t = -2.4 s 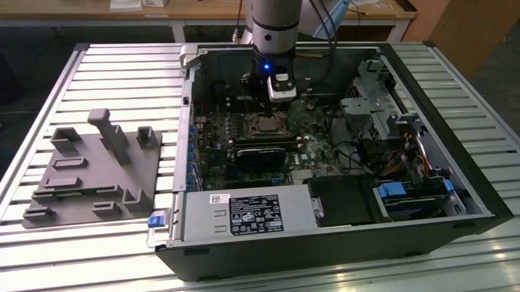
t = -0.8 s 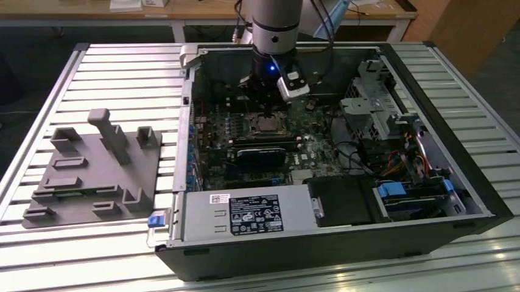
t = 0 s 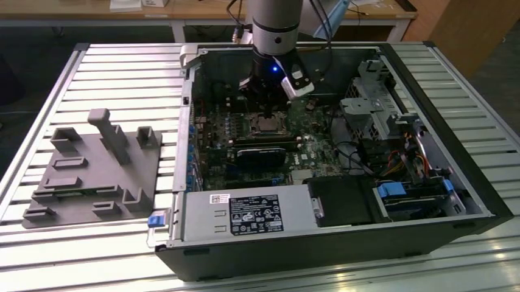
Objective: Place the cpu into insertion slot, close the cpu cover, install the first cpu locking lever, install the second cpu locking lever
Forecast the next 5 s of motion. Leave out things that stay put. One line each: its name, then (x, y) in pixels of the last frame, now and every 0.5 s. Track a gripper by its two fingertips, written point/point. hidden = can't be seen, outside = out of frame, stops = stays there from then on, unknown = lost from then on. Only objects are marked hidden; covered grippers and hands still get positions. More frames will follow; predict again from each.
gripper: (267, 118)/(267, 118) (267, 119)/(267, 119) (266, 120)/(266, 120) (263, 121)/(263, 121) (262, 122)/(261, 122) (261, 124)/(260, 124) (259, 124)/(259, 124) stops

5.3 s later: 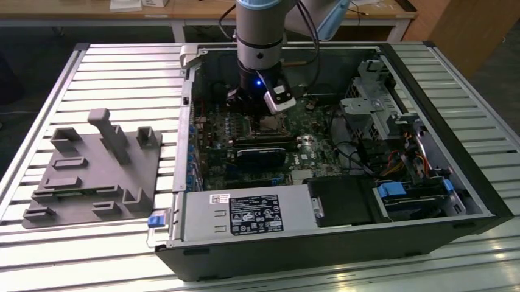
gripper: (257, 127)/(256, 127) (257, 127)/(256, 127) (257, 126)/(257, 126) (257, 125)/(257, 125) (258, 125)/(258, 125) (264, 124)/(263, 124) (266, 124)/(266, 124) (266, 124)/(266, 124) (267, 122)/(266, 122) (267, 119)/(267, 119) (267, 116)/(267, 116)

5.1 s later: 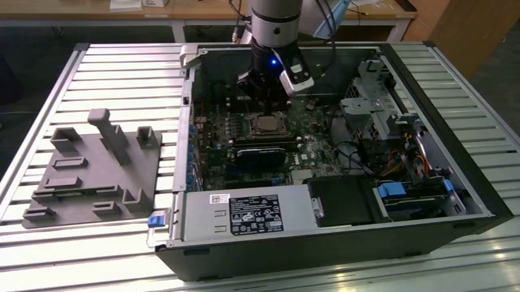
gripper: (268, 115)/(267, 115) (268, 112)/(268, 112) (268, 112)/(268, 112) (268, 112)/(268, 112) (268, 112)/(268, 112) (268, 112)/(268, 112) (268, 110)/(268, 110) (267, 110)/(267, 110) (264, 110)/(264, 110) (260, 111)/(260, 111) (255, 111)/(255, 111)

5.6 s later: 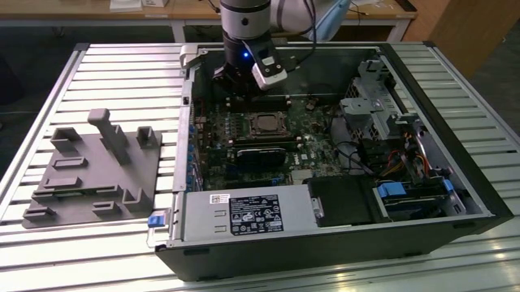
metal cpu locking lever: (247, 105) (247, 105) (247, 105) (247, 105) (247, 105) (247, 105) (247, 105) (247, 105) (248, 104) (252, 103) (259, 106)
gripper: (250, 111)/(250, 111) (247, 109)/(246, 109) (244, 108)/(243, 108) (242, 106)/(242, 106) (240, 103)/(240, 103) (239, 101)/(239, 101) (239, 99)/(238, 99) (240, 98)/(240, 98) (244, 98)/(244, 98) (251, 98)/(251, 98) (257, 98)/(256, 98)

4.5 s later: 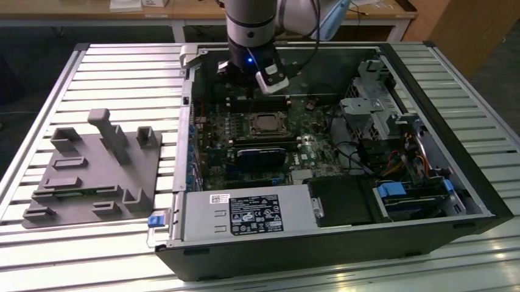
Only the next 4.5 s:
metal cpu locking lever: (252, 103) (259, 106) (263, 107) stops
gripper: (251, 98)/(251, 98) (257, 98)/(256, 98) (258, 99)/(258, 99) (263, 100)/(263, 100) (266, 100)/(266, 100) stops

